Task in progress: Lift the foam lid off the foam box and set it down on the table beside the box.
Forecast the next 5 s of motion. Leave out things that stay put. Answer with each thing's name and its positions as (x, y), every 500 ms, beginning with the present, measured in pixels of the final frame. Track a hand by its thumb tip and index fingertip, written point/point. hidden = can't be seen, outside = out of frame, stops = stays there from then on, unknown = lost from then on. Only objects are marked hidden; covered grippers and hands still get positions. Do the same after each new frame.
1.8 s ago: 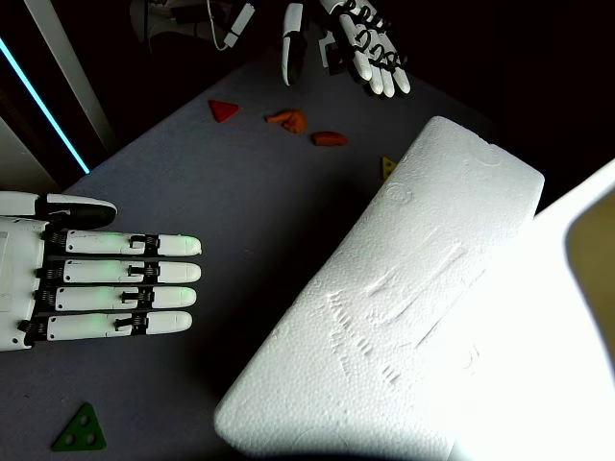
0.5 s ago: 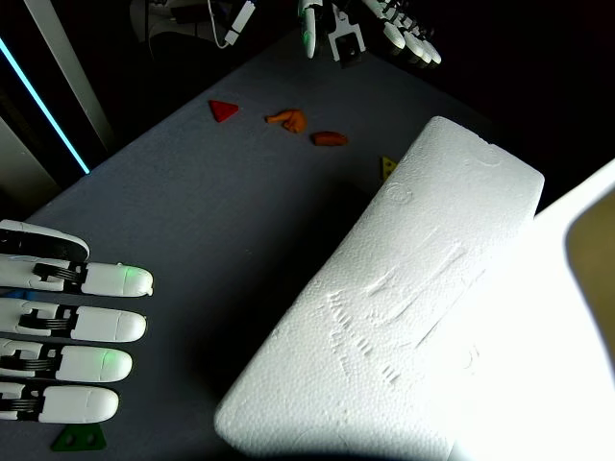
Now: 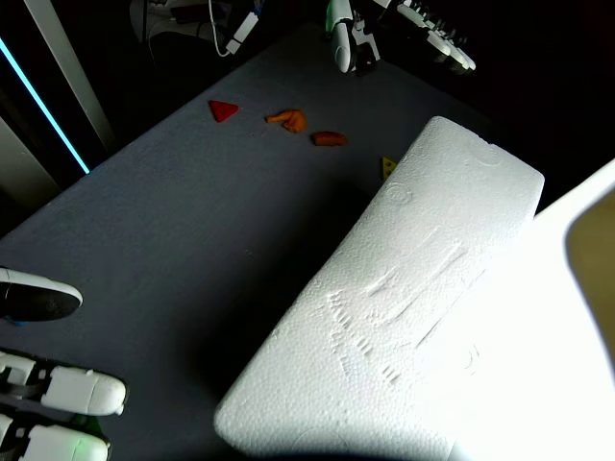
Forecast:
left hand: (82, 300)/(126, 396) (120, 343)/(148, 432) (158, 377)/(172, 459) (191, 378)/(197, 459) (195, 384)/(200, 459) (209, 375)/(215, 459) (224, 365)/(231, 459) (229, 362)/(238, 459) (236, 373)/(243, 459) (237, 383)/(241, 459) (237, 374)/(239, 459)
right hand: (344, 72)/(448, 54) (358, 90)/(468, 77) (371, 108)/(485, 100) (380, 121)/(493, 117) (383, 130)/(495, 131) (385, 141)/(498, 144) (391, 151)/(505, 151) (393, 162)/(496, 147) (395, 164)/(491, 146) (395, 164)/(490, 146) (400, 151)/(499, 126)

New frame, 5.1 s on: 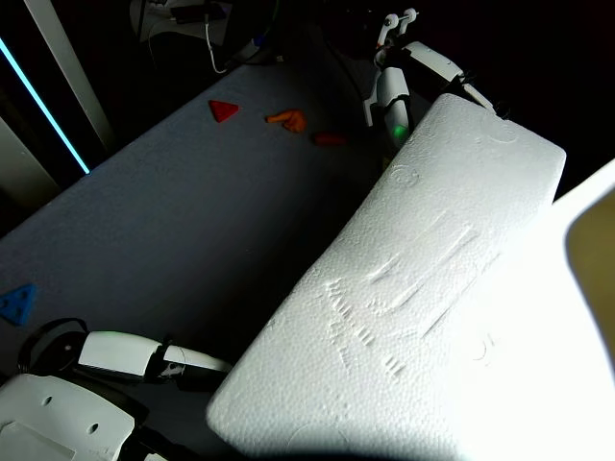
white foam lid: (400, 296) (388, 273) (352, 248) (309, 222) (285, 218) (266, 224) (262, 222) (257, 220) (249, 228) (242, 236) (249, 238)
left hand: (237, 372)/(238, 459) (208, 338)/(227, 459) (153, 289)/(223, 417) (111, 265)/(184, 365) (101, 258)/(162, 347) (95, 260)/(150, 339) (90, 251)/(145, 327) (87, 246)/(141, 320) (89, 256)/(142, 329) (91, 266)/(143, 339) (87, 252)/(141, 332)
right hand: (402, 148)/(502, 121) (400, 116)/(502, 80) (374, 86)/(472, 54) (350, 60)/(446, 30) (327, 69)/(417, 51) (309, 82)/(394, 73) (302, 78)/(387, 68) (296, 78)/(380, 70) (290, 91)/(371, 92) (283, 105)/(361, 113) (280, 104)/(358, 105)

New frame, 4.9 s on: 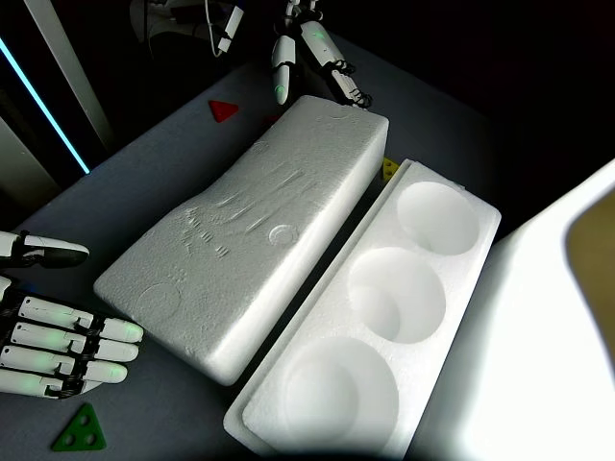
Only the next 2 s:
white foam lid: (250, 237) (244, 239) (252, 256) stops
left hand: (88, 253)/(142, 332) (83, 250)/(137, 329) (67, 251)/(119, 328) (102, 223)/(172, 269) (141, 207)/(223, 231)
right hand: (281, 104)/(358, 105) (280, 103)/(357, 108) (283, 91)/(366, 109) (284, 88)/(371, 104) (281, 93)/(371, 110)

